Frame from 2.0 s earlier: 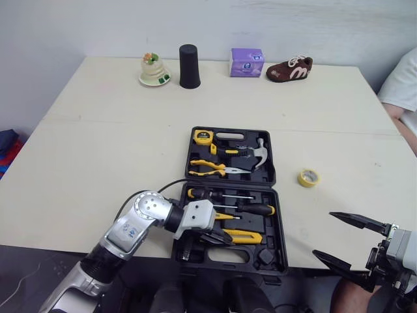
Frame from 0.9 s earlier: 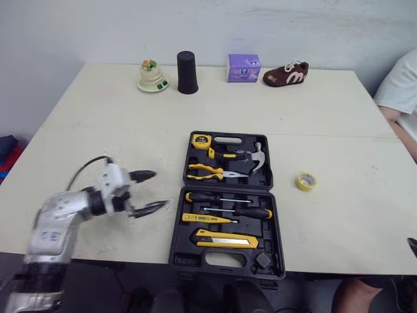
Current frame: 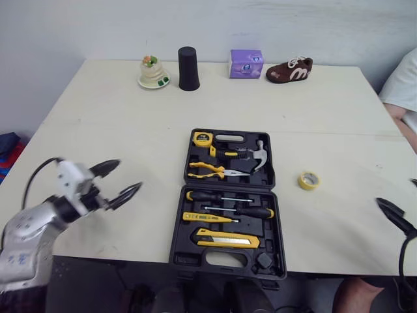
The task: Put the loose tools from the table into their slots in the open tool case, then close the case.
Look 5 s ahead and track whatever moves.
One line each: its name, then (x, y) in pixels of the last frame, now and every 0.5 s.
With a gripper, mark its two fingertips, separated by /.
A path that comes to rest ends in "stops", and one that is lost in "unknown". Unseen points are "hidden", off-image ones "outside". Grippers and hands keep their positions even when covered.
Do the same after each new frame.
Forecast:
yellow tape roll: (308, 180) (308, 180) (307, 180) (307, 181) (306, 181) (277, 191) (254, 248) (263, 253) (268, 254) stops
left gripper: (121, 160)/(143, 183) (194, 163)/(202, 199) (199, 166)/(207, 204) (204, 169)/(212, 209) (210, 171)/(217, 214) (208, 187)/(210, 231) (206, 197)/(206, 244) (204, 197)/(205, 242) (202, 197)/(203, 241) (200, 197)/(201, 241) (198, 196)/(199, 240)
right gripper: (409, 179)/(376, 198) (344, 181)/(334, 209) (331, 180)/(324, 202) (318, 179)/(314, 194) (305, 177)/(304, 186) (279, 188)/(278, 198) (256, 244)/(256, 256) (263, 249)/(263, 260) (264, 250)/(265, 260) (260, 251)/(260, 259) (256, 252)/(256, 258)

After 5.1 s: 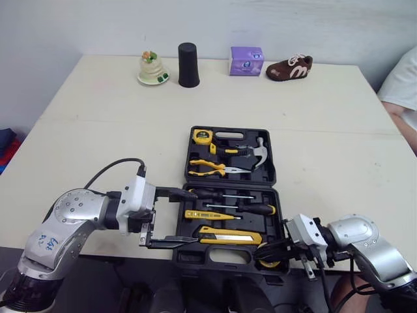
yellow tape roll: (269, 256) (269, 257) (269, 257) (268, 256) (268, 251) (265, 245) (265, 245) (264, 244) (263, 243) (262, 242) (261, 239)
black plastic tool case: (229, 202) (229, 202) (229, 202) (229, 202) (232, 199) (229, 194) (229, 194) (229, 192) (228, 190) (227, 189) (227, 187)
left gripper: (198, 196)/(199, 240) (184, 180)/(191, 216) (178, 174)/(185, 197) (186, 181)/(185, 186) (189, 177)/(188, 183) (189, 166)/(187, 171) (186, 142)/(186, 145) (191, 145)/(189, 149) (195, 149)/(193, 153) stops
right gripper: (255, 252)/(255, 258) (262, 236)/(262, 242) (273, 218)/(273, 223) (292, 196)/(292, 199) (274, 185)/(274, 189) (273, 177)/(274, 180) (282, 155)/(282, 156) (276, 156)/(277, 159) (271, 157)/(271, 161) (268, 155)/(268, 160) (268, 154)/(268, 158)

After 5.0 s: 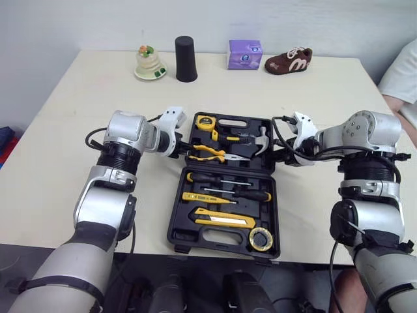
yellow tape roll: (261, 239) (270, 208) (267, 205) hidden hidden hidden hidden hidden hidden hidden hidden
black plastic tool case: (227, 187) (237, 149) (242, 156) (255, 176) (252, 177) (252, 177) (260, 178) (267, 176) (266, 173) (260, 175) (255, 176)
left gripper: (197, 147)/(194, 153) (199, 127)/(195, 136) (192, 133)/(192, 140) (150, 139)/(165, 154) (166, 141)/(175, 152) (204, 141)/(205, 146) (216, 145)/(215, 148) (208, 156)/(208, 158) (201, 155)/(201, 157) (204, 150)/(204, 153) (207, 145)/(206, 149)
right gripper: (268, 154)/(268, 158) (275, 130)/(274, 140) (285, 138)/(280, 143) (321, 183)/(312, 195) (322, 213)/(313, 224) (295, 226)/(294, 230) (291, 221)/(290, 225) (296, 214)/(296, 217) (302, 203)/(301, 206) (303, 190)/(301, 194) (303, 177)/(302, 182)

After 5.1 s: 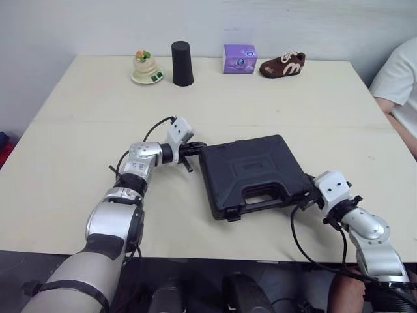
black plastic tool case: (254, 177) (249, 179) (246, 179) (243, 178) (241, 177) stops
left gripper: (207, 144)/(207, 148) (197, 140)/(197, 143) (228, 142)/(228, 144) (266, 154)/(265, 157) (286, 167)/(285, 169) (290, 170)/(289, 173) (286, 170)/(285, 172) (282, 171)/(280, 174) (279, 174)/(277, 177) (245, 170)/(243, 173) (227, 189)/(225, 192)
right gripper: (304, 175)/(302, 179) (308, 183)/(307, 186) (296, 206)/(295, 208) (285, 207)/(284, 210) (285, 200)/(284, 202) (290, 203)/(288, 205) (286, 193)/(285, 196) (281, 189)/(280, 192) (280, 189)/(279, 192) (257, 216)/(256, 219) (232, 220)/(231, 223)

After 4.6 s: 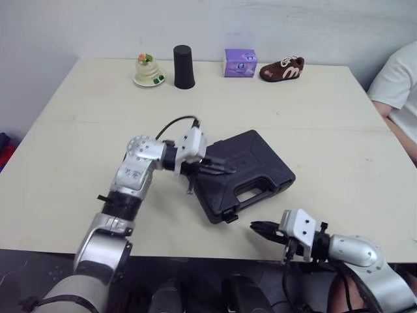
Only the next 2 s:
left gripper: (237, 168)/(235, 171) (224, 194)/(223, 197) stops
right gripper: (251, 223)/(250, 226) (227, 219)/(226, 222) (227, 220)/(227, 222) (229, 217)/(228, 220) (230, 215)/(229, 218)

